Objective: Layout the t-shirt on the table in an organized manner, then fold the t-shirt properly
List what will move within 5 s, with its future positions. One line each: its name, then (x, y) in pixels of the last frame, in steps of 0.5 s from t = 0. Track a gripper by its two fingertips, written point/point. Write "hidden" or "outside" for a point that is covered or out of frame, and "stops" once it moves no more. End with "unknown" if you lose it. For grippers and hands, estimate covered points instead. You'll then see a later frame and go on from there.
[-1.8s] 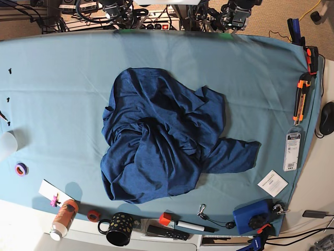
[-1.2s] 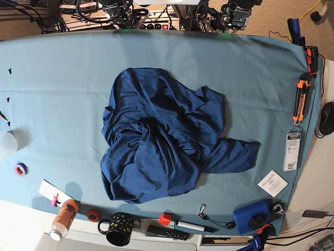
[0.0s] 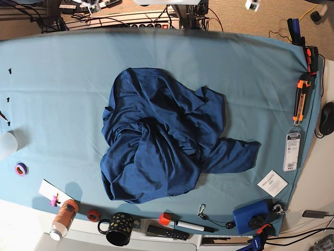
robot's left gripper: outside outside (242, 33)/(242, 33) (238, 70)/(238, 69) (238, 88)/(237, 88) (252, 117)/(241, 110) (253, 121)/(243, 116) (229, 123)/(219, 117) (227, 124)/(217, 118) stops
robot's right gripper: outside outside (69, 37)/(69, 37) (68, 67)/(68, 67) (67, 108)/(66, 108) (73, 114)/(63, 115) (70, 127)/(60, 128) (74, 127)/(64, 128) (74, 135)/(64, 136) (114, 141)/(102, 145) (144, 164)/(129, 166)

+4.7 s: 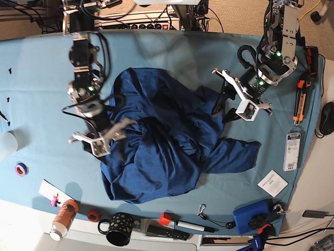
blue long-sleeved t-shirt: (165, 137) (165, 137) (165, 137) (165, 136) (163, 135) (162, 133) (162, 130) stops
robot's right gripper: (123, 153)/(109, 157) (146, 168)/(132, 170) (146, 165)/(132, 166) (135, 169)/(135, 170) (112, 163)/(111, 163) (104, 85)/(104, 85) (117, 50)/(117, 50) (123, 112)/(107, 119) (111, 157)/(97, 158) (133, 174)/(121, 175) (144, 166)/(144, 166)

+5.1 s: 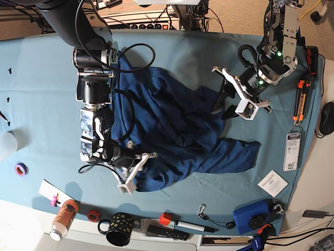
blue long-sleeved t-shirt: (162, 129) (163, 124) (164, 120) (164, 118) (164, 118) (164, 118) (162, 117) (154, 115) (146, 113) (138, 112) (138, 112)
robot's left gripper: (224, 120)/(215, 114) (224, 120)/(215, 114) (224, 121)/(215, 115) (224, 121)/(215, 115) (224, 121)/(214, 115) (224, 120)/(214, 114) (224, 120)/(214, 114) (224, 120)/(214, 114) (224, 120)/(214, 114) (195, 107)/(186, 96) (138, 123)/(130, 108)
robot's right gripper: (150, 162)/(149, 162) (180, 134)/(180, 135) (161, 58)/(160, 59) (146, 48)/(136, 59) (116, 128)/(101, 132) (129, 138)/(118, 140) (145, 126)/(136, 131) (94, 149)/(93, 149) (34, 107)/(33, 107) (78, 109)/(68, 109) (93, 100)/(84, 101)

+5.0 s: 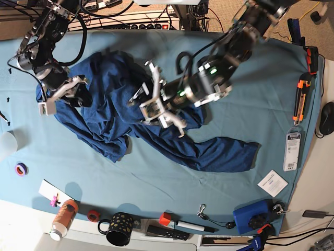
blue long-sleeved t-shirt: (138, 112) (138, 112) (138, 113) (141, 116) (146, 123) (149, 128) stops
robot's left gripper: (138, 123)/(130, 108) (109, 136)/(101, 123) (107, 112)/(104, 107) (115, 153)/(114, 152) (174, 209)/(174, 209) (220, 220)/(219, 220) (212, 184)/(202, 180) (211, 180)/(201, 176) (183, 168)/(174, 161) (173, 160)/(165, 152) (174, 153)/(166, 146)
robot's right gripper: (93, 100)/(84, 101) (52, 89)/(44, 86) (54, 91)/(46, 89) (54, 91)/(46, 89) (52, 98)/(44, 95) (66, 108)/(57, 106) (107, 135)/(91, 139) (102, 139)/(100, 140) (109, 107)/(109, 107) (110, 102)/(110, 103) (99, 120)/(86, 122)

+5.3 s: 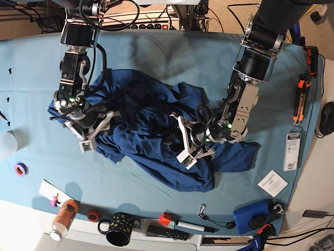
blue long-sleeved t-shirt: (149, 128) (151, 128) (159, 124) (162, 119) (163, 115) (163, 113) (163, 113) (163, 113) (167, 111) (173, 107) (173, 107)
robot's left gripper: (174, 152)/(166, 145) (176, 155)/(168, 148) (179, 149)/(170, 142) (179, 150)/(170, 142) (179, 144)/(170, 137) (179, 140)/(170, 133) (178, 139)/(170, 132) (178, 139)/(170, 132) (209, 168)/(199, 164) (232, 166)/(222, 164) (228, 149)/(220, 146)
robot's right gripper: (109, 129)/(97, 131) (125, 123)/(123, 124) (131, 97)/(129, 98) (153, 66)/(151, 67) (166, 74)/(155, 85) (140, 135)/(126, 139) (135, 150)/(123, 152) (140, 137)/(139, 137) (180, 141)/(179, 141) (225, 77)/(224, 78) (233, 64)/(229, 75)

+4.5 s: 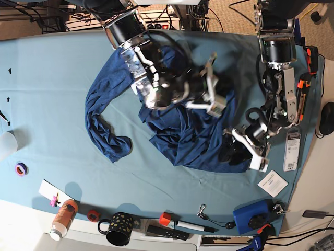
blue long-sleeved t-shirt: (173, 107) (173, 107) (173, 107) (173, 107) (174, 110) (175, 114) (176, 118) stops
robot's left gripper: (232, 166)/(222, 164) (228, 149)/(220, 146) (238, 146)/(225, 141) (212, 139)/(210, 138) (222, 182)/(221, 181) (230, 217)/(228, 216) (222, 200)/(210, 193) (221, 164)/(210, 159) (251, 170)/(241, 168) (247, 161)/(237, 160) (246, 157)/(237, 155)
robot's right gripper: (225, 77)/(224, 78) (233, 64)/(229, 75) (217, 97)/(209, 105) (196, 104)/(188, 110) (195, 93)/(187, 98) (205, 75)/(199, 81) (190, 99)/(188, 100) (179, 76)/(170, 85) (149, 75)/(139, 83) (185, 53)/(178, 65) (196, 78)/(185, 93)

